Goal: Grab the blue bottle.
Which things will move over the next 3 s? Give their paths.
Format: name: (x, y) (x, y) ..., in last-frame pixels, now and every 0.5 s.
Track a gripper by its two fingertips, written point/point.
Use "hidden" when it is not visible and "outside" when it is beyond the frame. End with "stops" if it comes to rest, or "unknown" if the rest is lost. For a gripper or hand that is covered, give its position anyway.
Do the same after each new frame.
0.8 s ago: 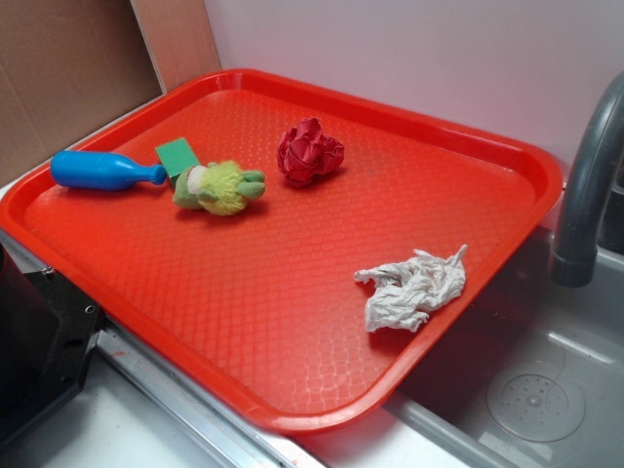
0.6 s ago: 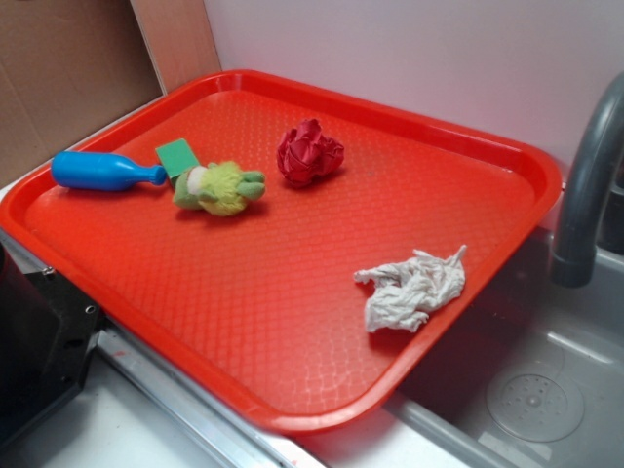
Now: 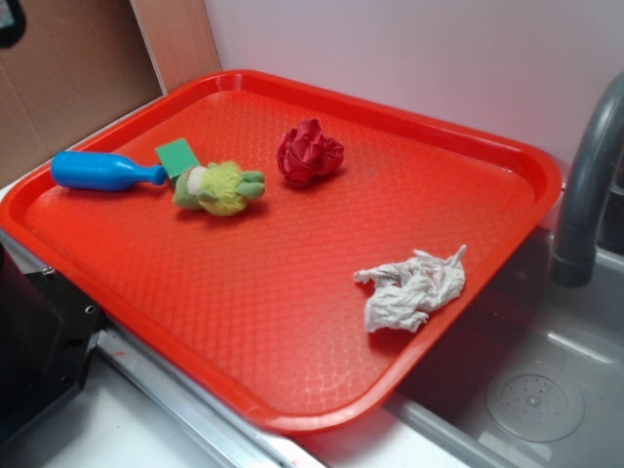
blue plastic bottle: (103, 172) (103, 172) (103, 172) (103, 172) (101, 173) (105, 174) (119, 105)
green block: (179, 163) (179, 163) (179, 163) (179, 163) (179, 164) (189, 157) (194, 155)
robot's right gripper: outside/(18, 31) (20, 47)/(15, 93) (67, 102)/(45, 153) (90, 148)/(64, 197) (104, 164)/(80, 205) (96, 168)/(86, 204) (94, 115)/(111, 144)

